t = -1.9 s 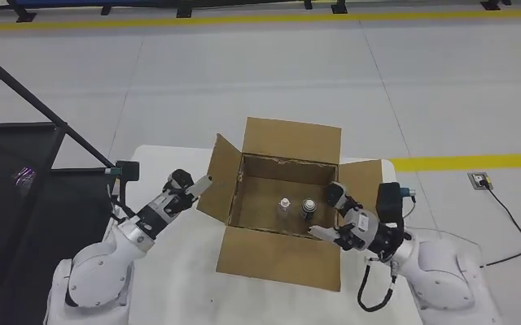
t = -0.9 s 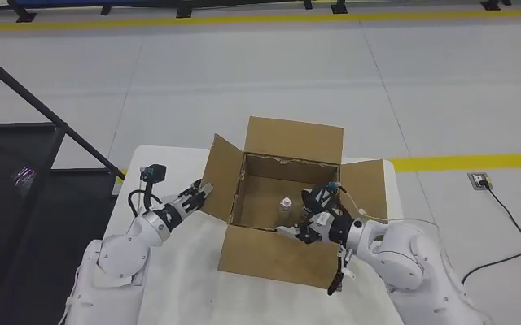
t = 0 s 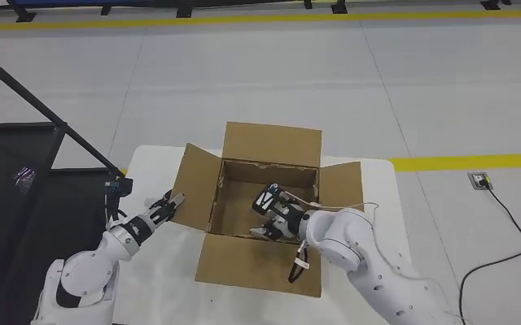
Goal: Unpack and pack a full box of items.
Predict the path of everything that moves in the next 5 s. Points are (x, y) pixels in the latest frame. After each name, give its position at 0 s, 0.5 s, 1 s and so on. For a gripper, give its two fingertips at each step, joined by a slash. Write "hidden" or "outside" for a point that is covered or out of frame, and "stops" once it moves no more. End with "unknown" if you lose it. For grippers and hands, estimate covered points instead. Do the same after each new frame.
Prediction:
robot's left gripper: (184, 193)/(184, 193) (176, 192)/(176, 192) (165, 199)/(181, 191) (165, 199)/(182, 193) (156, 189)/(170, 186) (156, 184)/(167, 187) (152, 189)/(163, 192) (153, 190)/(164, 192) (158, 194)/(169, 198) stops
robot's right gripper: (250, 234)/(279, 194) (242, 229)/(268, 190) (244, 229)/(267, 193) (248, 206)/(253, 199) (310, 169)/(320, 163) (378, 195)/(388, 192) (377, 209)/(385, 207) (365, 186)/(415, 179) (262, 235)/(293, 197) (267, 224)/(295, 194) (269, 207)/(276, 199)

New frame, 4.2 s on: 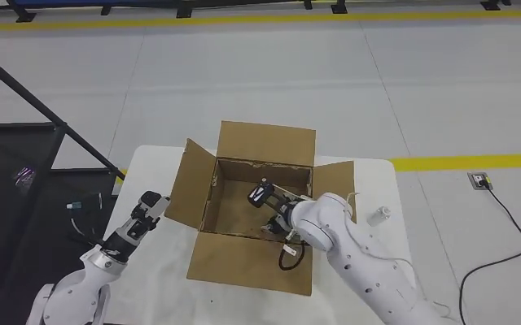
spray can: hidden hidden (285, 201) (368, 209) (390, 243) (380, 243) stops
robot's right gripper: (261, 232)/(291, 197) (271, 220)/(291, 200) (277, 199)/(286, 190) (367, 212)/(382, 207) (389, 242)/(401, 240) (378, 241)/(390, 239) (362, 238)/(405, 231) (340, 208)/(385, 193) (307, 194)/(346, 185) (324, 199)/(371, 186) (362, 245)/(410, 240)

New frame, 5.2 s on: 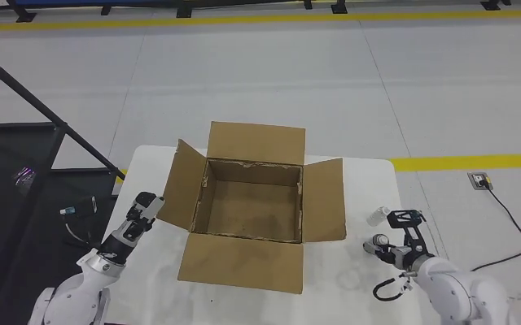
spray can: (376, 243) (375, 243) (383, 211) hidden hidden hidden (248, 201) stops
robot's left gripper: (152, 195)/(161, 200) (152, 195)/(161, 200) (152, 195)/(161, 200) (150, 195)/(159, 200) (139, 202)/(147, 203) stops
robot's right gripper: (363, 246)/(409, 243) (362, 240)/(393, 238) (376, 206)/(391, 203) (253, 185)/(266, 174) (237, 204)/(246, 195) (220, 206)/(251, 177) (265, 186)/(318, 155) (372, 209)/(426, 207) (363, 213)/(402, 213) (376, 196)/(384, 195) (293, 175)/(302, 169)

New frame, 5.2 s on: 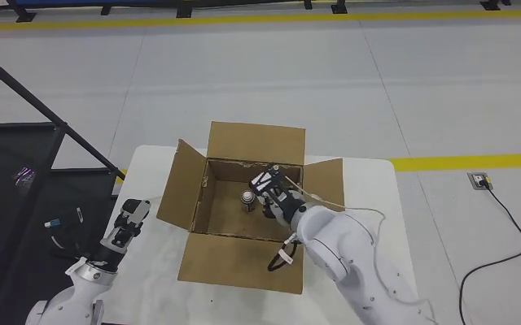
brown cardboard box: (249, 205) (249, 205) (249, 205) (249, 205) (249, 205) (249, 205) (249, 205) (249, 205) (249, 205) (249, 200) (249, 194)
robot's left gripper: (139, 202)/(147, 203) (139, 202)/(147, 203) (149, 201)/(160, 207) (188, 201)/(206, 214) (222, 208)/(247, 220) (224, 210)/(249, 219) (199, 203)/(219, 210) (172, 249)/(183, 256) (201, 281)/(210, 297) (205, 251)/(204, 267) (211, 231)/(209, 242)
robot's right gripper: (260, 193)/(268, 187) (263, 206)/(272, 199) (244, 210)/(283, 183) (284, 200)/(329, 171) (325, 210)/(354, 199) (284, 227)/(297, 196) (247, 232)/(270, 207) (244, 230)/(266, 198) (281, 164)/(313, 158) (286, 152)/(315, 151) (285, 144)/(315, 147)

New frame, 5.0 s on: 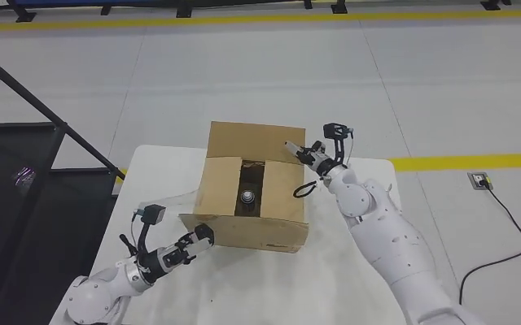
clear tape strip: (169, 201) (169, 201) (169, 201) (169, 201) (169, 201) (169, 201) (169, 201) (169, 201) (169, 201) (168, 202) (156, 191)
robot's left gripper: (211, 231)/(209, 242) (213, 223)/(217, 229) (221, 213)/(237, 217) (231, 205)/(253, 207) (234, 201)/(256, 205) (231, 195)/(253, 201) (212, 192)/(227, 197) (190, 185)/(195, 181) (160, 212)/(157, 193) (182, 212)/(175, 189) (175, 191)/(165, 173)
robot's right gripper: (285, 144)/(315, 147) (285, 133)/(302, 140) (299, 142)/(299, 143) (292, 162)/(296, 168) (284, 185)/(291, 192) (286, 187)/(293, 197) (286, 187)/(293, 197) (282, 184)/(292, 194) (284, 184)/(295, 195) (280, 187)/(292, 197) (280, 190)/(294, 199)

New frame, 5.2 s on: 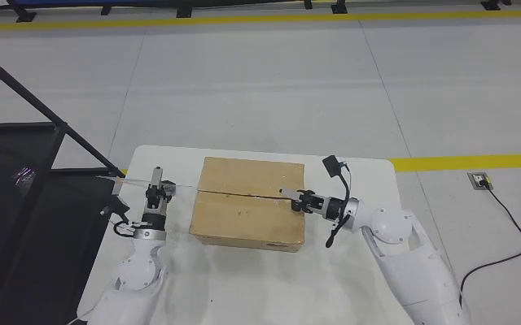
clear tape strip: (147, 184) (162, 163) (221, 165) (246, 182) (246, 183) (246, 185) stops
robot's left gripper: (167, 183)/(158, 168) (173, 173)/(170, 160) (199, 172)/(207, 162) (214, 175)/(226, 168) (178, 175)/(175, 164) (168, 181)/(161, 170) stops
robot's right gripper: (281, 191)/(294, 200) (287, 191)/(298, 200) (294, 191)/(302, 199) (302, 185)/(304, 190) (285, 165)/(303, 172) (282, 159)/(300, 164) (274, 167)/(287, 170) (282, 165)/(297, 166) (276, 172)/(297, 165) (273, 179)/(288, 169) (274, 169)/(292, 170)

